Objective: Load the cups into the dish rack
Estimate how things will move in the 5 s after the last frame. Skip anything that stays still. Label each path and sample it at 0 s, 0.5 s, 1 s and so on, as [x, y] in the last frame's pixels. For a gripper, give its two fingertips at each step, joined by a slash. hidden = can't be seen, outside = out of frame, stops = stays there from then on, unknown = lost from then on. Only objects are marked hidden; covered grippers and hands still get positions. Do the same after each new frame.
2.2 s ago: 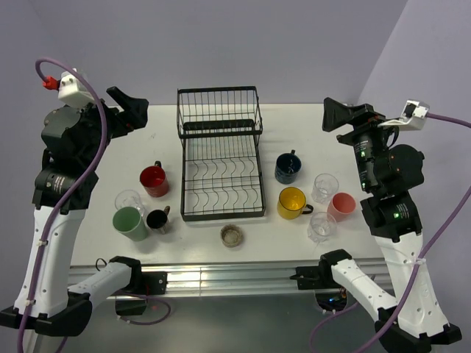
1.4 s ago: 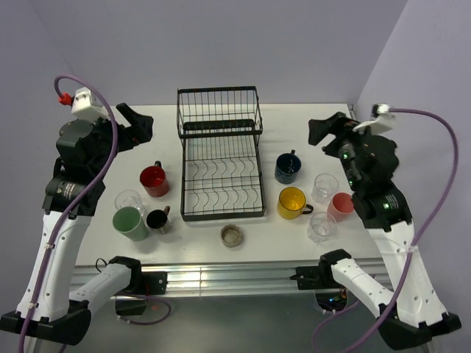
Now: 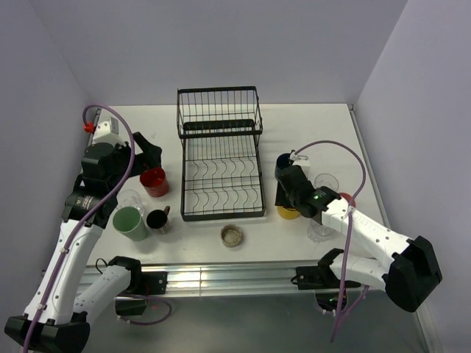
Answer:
yellow mug: [292, 203] [292, 205] [291, 204] [266, 178] [227, 158] [220, 154] [220, 151] [224, 146] [225, 147] [219, 152] [211, 157]
robot's left gripper: [134, 156]/[159, 148] [134, 156]/[159, 148] [135, 157]/[160, 149] [163, 143]/[182, 145] [207, 146]/[217, 163] [213, 140]/[224, 162] [212, 137]/[224, 160] [219, 134]/[228, 155] [220, 137]/[229, 155] [219, 145]/[228, 159] [205, 155]/[222, 160]
robot's right gripper: [278, 197]/[290, 198] [279, 202]/[283, 202] [284, 202]/[284, 202] [255, 165]/[256, 166] [221, 151]/[222, 151] [217, 144]/[217, 144] [219, 141]/[219, 141] [224, 136]/[224, 137] [226, 136]/[225, 137] [230, 138]/[231, 140] [246, 136]/[254, 140]

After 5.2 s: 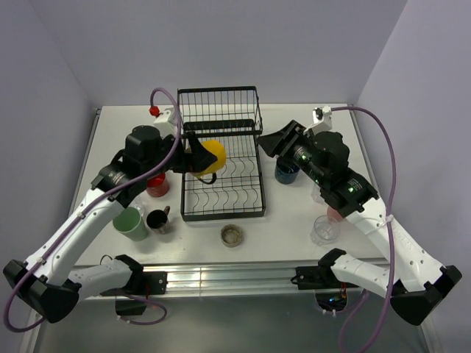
yellow mug: [208, 160] [201, 171] [199, 181] [199, 185] [199, 187] stops
robot's left gripper: [194, 157]/[215, 157] [184, 173]/[208, 172] [186, 180]/[210, 179] [188, 185]/[212, 185] [188, 185]/[211, 184] [187, 185]/[211, 184] [186, 186]/[211, 185] [185, 185]/[211, 184] stops
robot's right gripper: [259, 138]/[269, 143] [264, 142]/[277, 147] [262, 144]/[276, 148] [261, 145]/[275, 149] [260, 147]/[274, 151] [259, 148]/[274, 152] [257, 149]/[274, 154] [257, 151]/[274, 156] [257, 151]/[274, 156] [255, 153]/[273, 157] [255, 157]/[272, 161]

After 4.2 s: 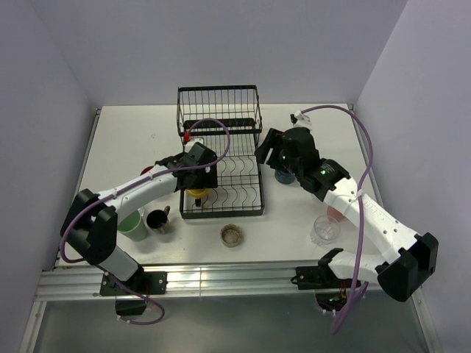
robot's left gripper: [186, 184]/[211, 183] [186, 184]/[211, 182] [184, 183]/[209, 181] [183, 185]/[208, 183] [184, 185]/[207, 184] [182, 184]/[207, 183] [182, 184]/[207, 183] [184, 184]/[208, 184] [187, 182]/[210, 181] [188, 181]/[214, 181] [194, 175]/[219, 174]
robot's right gripper: [256, 151]/[274, 156] [255, 155]/[272, 159] [254, 156]/[272, 161] [254, 157]/[271, 161] [254, 157]/[271, 162] [254, 158]/[271, 162] [254, 158]/[271, 162] [253, 159]/[270, 163] [253, 160]/[270, 164] [253, 165]/[270, 168] [251, 167]/[268, 170]

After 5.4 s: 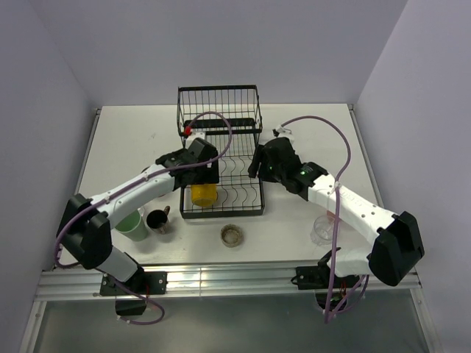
yellow mug: [204, 193] hidden hidden hidden hidden hidden hidden [203, 178] [204, 185] [204, 191] [208, 190]
robot's left gripper: [187, 177]/[213, 177] [187, 195]/[213, 195] [189, 196]/[215, 193] [190, 197]/[215, 193] [192, 198]/[215, 194] [196, 193]/[221, 191] [192, 187]/[217, 186] [191, 183]/[215, 182] [190, 190]/[214, 192] [192, 193]/[215, 195] [196, 191]/[219, 194]
robot's right gripper: [249, 170]/[266, 172] [249, 173]/[266, 176] [251, 174]/[268, 177] [251, 174]/[268, 177] [252, 175]/[269, 178] [252, 175]/[269, 178] [252, 175]/[270, 177] [252, 176]/[269, 179] [249, 178]/[266, 180] stops

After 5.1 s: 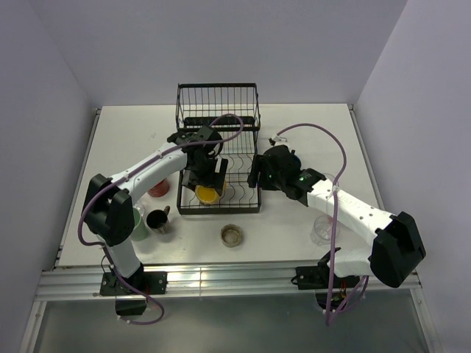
robot's left gripper: [197, 191]/[220, 194] [197, 190]/[221, 193] [197, 189]/[222, 191] [193, 176]/[219, 176] [180, 164]/[207, 159] [174, 166]/[201, 161] [172, 169]/[199, 164] stops
robot's right gripper: [248, 180]/[265, 182] [248, 180]/[266, 181] [246, 181]/[265, 181] [240, 179]/[258, 178] [220, 180]/[236, 173] [211, 182]/[224, 173] [211, 183]/[222, 174] [214, 185]/[222, 178] [212, 191]/[219, 185] [211, 188]/[211, 188] [211, 189]/[211, 189]

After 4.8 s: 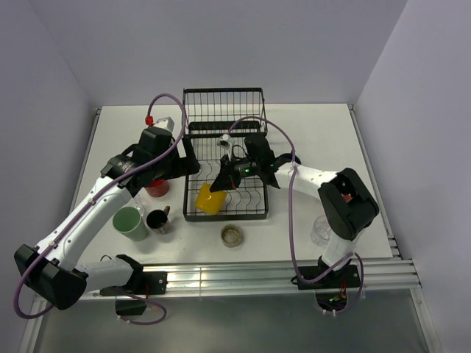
yellow mug: [210, 199] [216, 194] [214, 188] [212, 181] [210, 172] [208, 170] [207, 168] [206, 163] [206, 161] [208, 162] [210, 168]
robot's left gripper: [173, 171]/[199, 166] [173, 173]/[198, 168] [178, 173]/[201, 169] [187, 172]/[205, 174] [187, 168]/[205, 174] [191, 165]/[207, 175] [194, 167]/[209, 178] [197, 169]/[212, 181] [196, 167]/[211, 178] [197, 169]/[212, 180] [198, 175]/[213, 185]
robot's right gripper: [211, 188]/[211, 188] [212, 186]/[212, 186] [210, 177]/[210, 177] [209, 168]/[209, 168] [210, 157]/[210, 157] [209, 155]/[209, 155] [209, 153]/[209, 153] [209, 147]/[209, 147] [210, 146]/[210, 146] [213, 148]/[213, 148] [217, 155]/[217, 155]

